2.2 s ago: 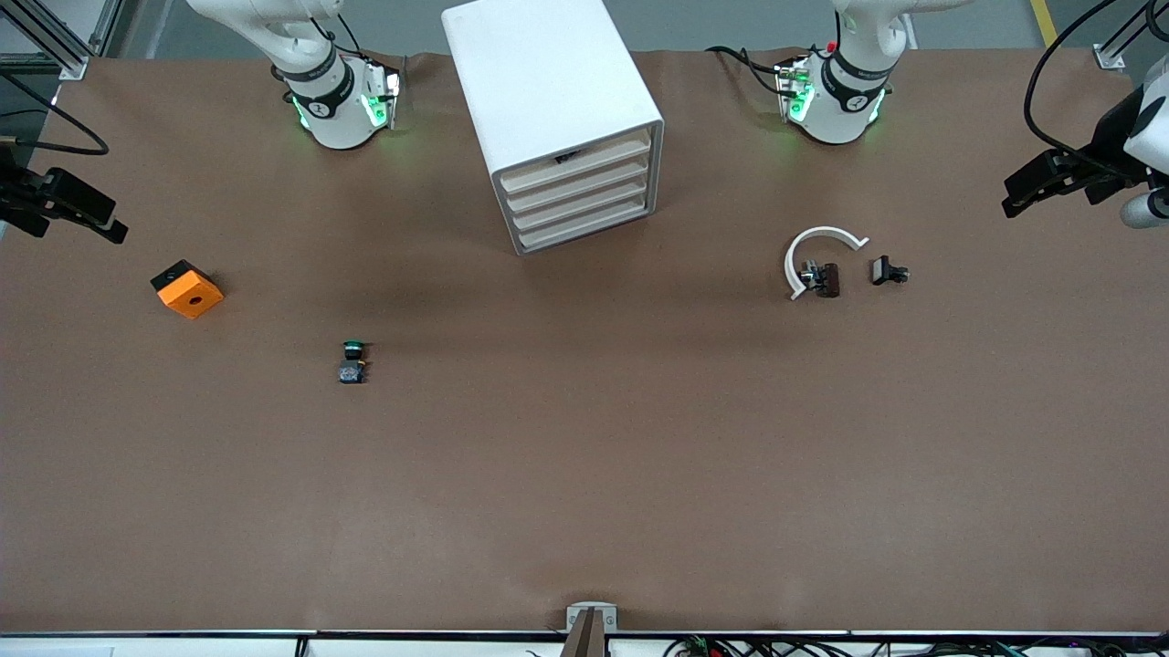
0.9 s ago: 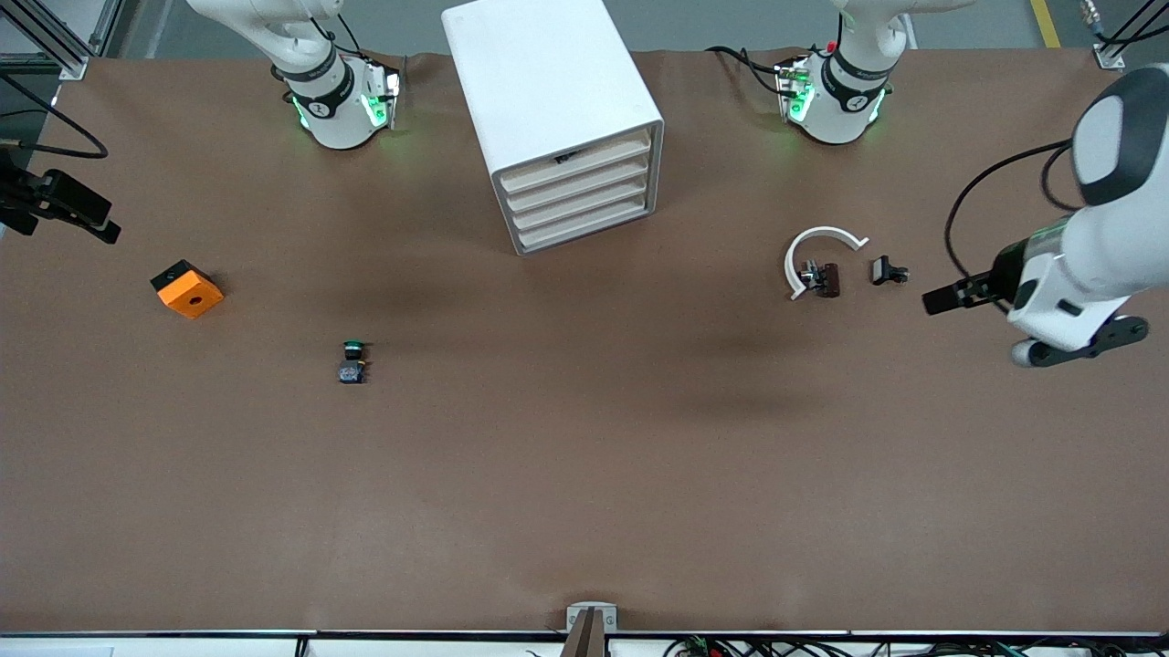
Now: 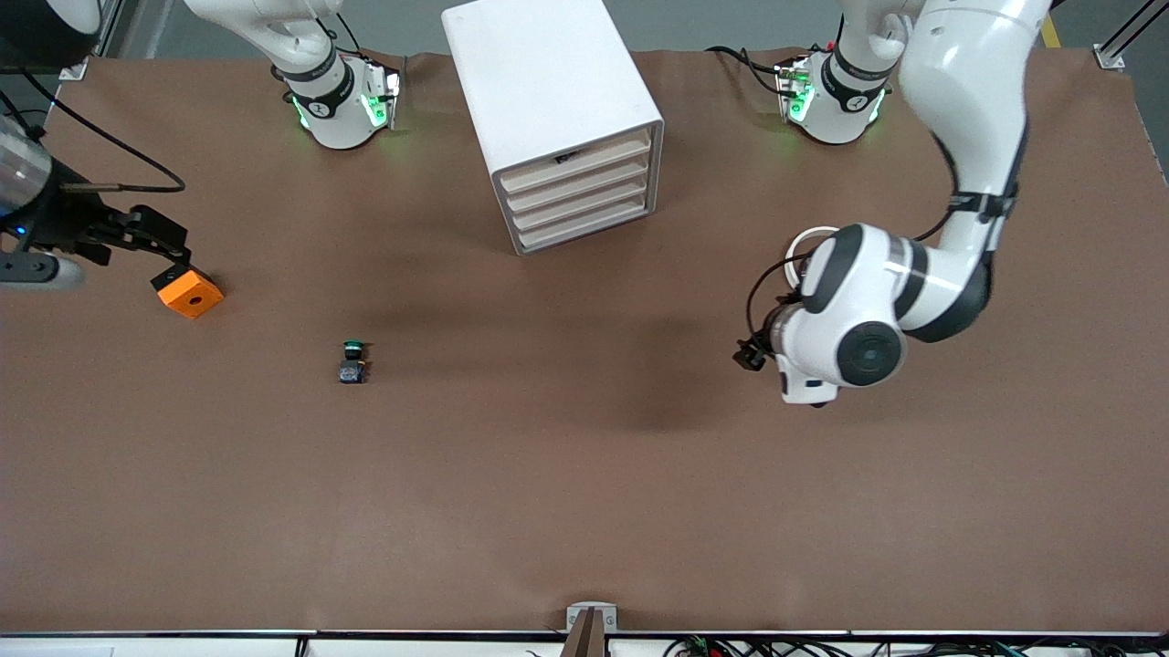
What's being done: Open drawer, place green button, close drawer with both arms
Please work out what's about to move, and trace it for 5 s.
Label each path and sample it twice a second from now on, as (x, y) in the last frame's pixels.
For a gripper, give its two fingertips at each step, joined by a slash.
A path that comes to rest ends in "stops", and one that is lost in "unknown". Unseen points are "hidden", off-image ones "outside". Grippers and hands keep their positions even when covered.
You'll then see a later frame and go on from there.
white drawer: (568, 181) (568, 181) (568, 181) (568, 181) (568, 181) (568, 181) (568, 181) (568, 181) (573, 188) (588, 215) (595, 230)
robot's left gripper: (742, 343)/(777, 303) (676, 330)/(688, 284) (629, 303)/(634, 257) (607, 289)/(607, 244) (595, 251)/(593, 218) (584, 233)/(580, 204) (579, 225)/(575, 200) (574, 212)/(573, 204) (580, 223)/(579, 217) (598, 265)/(597, 260) (605, 296)/(602, 277)
robot's right gripper: (111, 259)/(185, 260) (180, 299)/(246, 298) (245, 352)/(301, 350) (293, 366)/(343, 365) (320, 375)/(367, 374) (325, 371)/(371, 370) (340, 369)/(371, 367) (347, 371)/(367, 370) (330, 365)/(353, 364) (349, 333)/(374, 335) (461, 281)/(483, 292)

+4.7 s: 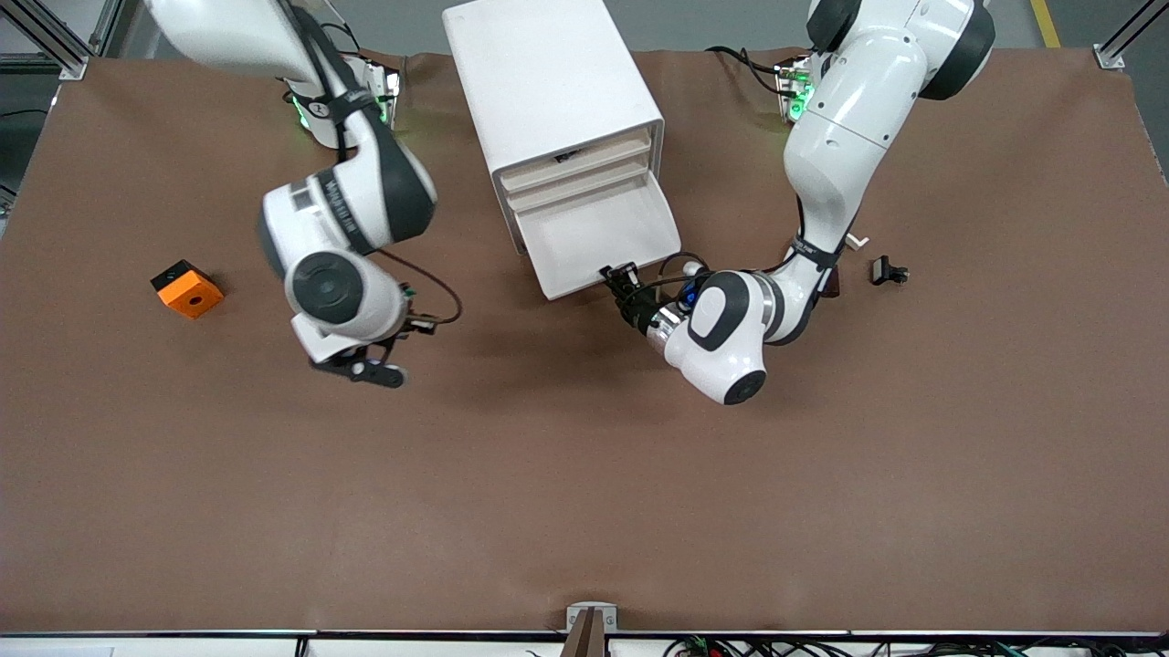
green push button: hidden hidden (553, 264) (576, 256) (585, 249) (594, 243) (599, 238) stops
robot's left gripper: (603, 275)/(602, 270) (614, 310)/(609, 281) (681, 345)/(686, 295) (740, 361)/(756, 307) (775, 368)/(813, 324) (761, 377)/(807, 341) (731, 376)/(775, 344) (690, 354)/(735, 329) (658, 337)/(702, 317) (641, 320)/(684, 303) (624, 303)/(668, 289)
robot's right gripper: (386, 317)/(410, 323) (491, 268)/(511, 282) (541, 261)/(555, 280) (559, 241)/(568, 262) (571, 234)/(581, 253) (582, 235)/(591, 254) (588, 226)/(598, 244) (587, 222)/(603, 249) (578, 203)/(601, 245) (555, 189)/(591, 227) (521, 183)/(571, 213)

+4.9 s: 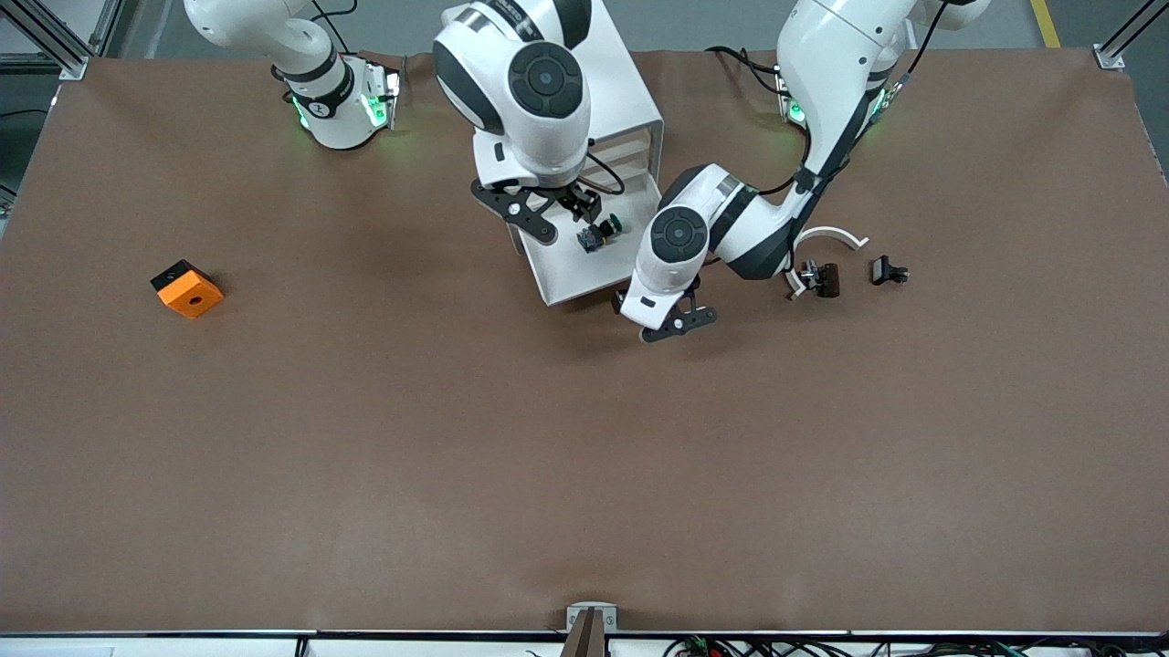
white drawer: (595, 232) (584, 211) (573, 189) (568, 181) stops
robot's left gripper: (628, 308)/(673, 293) (611, 279)/(655, 268) (596, 245)/(640, 237) (584, 222)/(627, 213) (587, 251)/(631, 238) (677, 346)/(720, 318) (813, 378)/(863, 352) (930, 349)/(989, 326) (981, 285)/(1054, 270) (1006, 246)/(1082, 235) (975, 237)/(1051, 229)
robot's right gripper: (529, 182)/(576, 214) (459, 180)/(519, 202) (322, 199)/(390, 205) (230, 208)/(298, 206) (140, 219)/(209, 214) (83, 217)/(156, 214) (58, 214)/(135, 211) (37, 210)/(115, 209) stops

